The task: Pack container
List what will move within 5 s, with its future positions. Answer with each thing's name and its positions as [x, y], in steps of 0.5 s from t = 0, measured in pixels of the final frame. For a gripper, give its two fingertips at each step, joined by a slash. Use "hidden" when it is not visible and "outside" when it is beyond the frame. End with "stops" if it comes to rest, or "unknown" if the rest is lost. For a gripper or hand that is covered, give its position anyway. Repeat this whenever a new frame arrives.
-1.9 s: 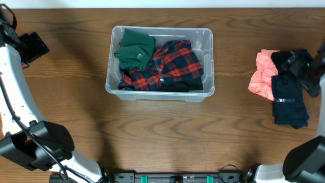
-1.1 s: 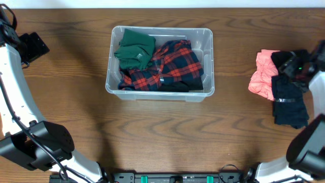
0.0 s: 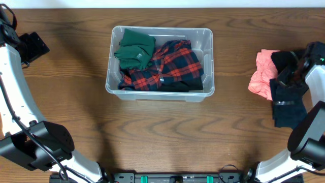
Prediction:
navy folded garment: [288, 103] [259, 55] [220, 31] [197, 33] [189, 42] [183, 49] stops
robot's right gripper: [285, 85]/[285, 85] [281, 41]/[281, 41] [228, 22]/[228, 22] [192, 35]/[192, 35] [172, 48]/[178, 43] [159, 46]/[180, 31] [164, 43]/[164, 43] [163, 53]/[163, 53] [193, 20]/[221, 19] [279, 38]/[298, 54] [298, 69]/[310, 87]

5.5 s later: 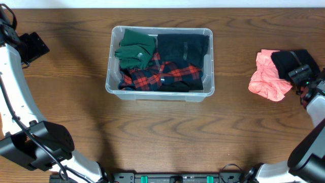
black folded garment: [296, 65] [295, 65] [293, 63] [252, 56] [211, 49] [177, 48] [153, 55] [130, 62] [129, 66] stops
robot's right gripper: [297, 69]/[305, 85] [293, 69]/[298, 80] [296, 72]/[296, 72] [309, 41]/[309, 41] [237, 34]/[237, 34] [163, 47]/[163, 47] [133, 57]/[133, 57] [127, 70]/[138, 67] [137, 53]/[150, 46] [138, 46]/[138, 46] [138, 58]/[138, 58]

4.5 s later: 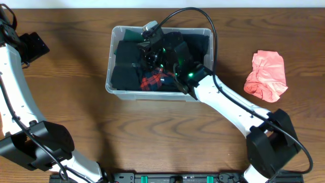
robot's right gripper: [138, 46]/[138, 46] [138, 58]/[138, 58] [141, 64]/[141, 64] [136, 70]/[145, 65] [138, 74]/[147, 68] [134, 80]/[142, 74] [133, 85]/[141, 78] [129, 80]/[142, 69] [127, 82]/[127, 82] [130, 87]/[130, 87] [130, 74]/[147, 62]

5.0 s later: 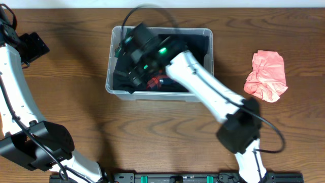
pink garment: [266, 76] [266, 76] [266, 76] [266, 76] [266, 76] [261, 77] [255, 68] [239, 54] [188, 71] [184, 78] [184, 79]
robot's right gripper: [128, 77]/[143, 66] [220, 33]/[246, 36] [276, 48]/[297, 61] [278, 65]/[297, 71] [271, 69]/[287, 74] [263, 67]/[266, 69] [267, 62]/[267, 62] [239, 37]/[239, 37] [190, 62]/[190, 62] [177, 72]/[177, 71] [175, 76]/[180, 51]

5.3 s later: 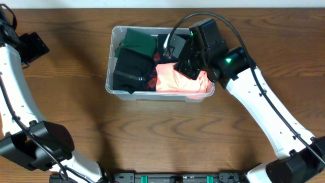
robot's right gripper: [174, 65]/[181, 53] [175, 73]/[175, 73] [173, 68]/[179, 64] [205, 51]/[233, 37] [229, 67]/[262, 52] [244, 61]/[280, 53] [237, 95]/[266, 92] [234, 103]/[262, 101] stops

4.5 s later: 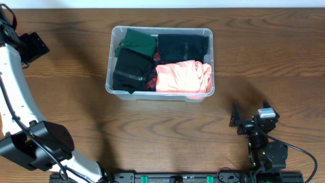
robot's left gripper: [14, 65]/[40, 50] [9, 64]/[37, 48] [30, 29]/[69, 20] [65, 71]/[97, 69] [86, 93]/[113, 94] [89, 99]/[115, 99] [90, 103]/[116, 102] stops

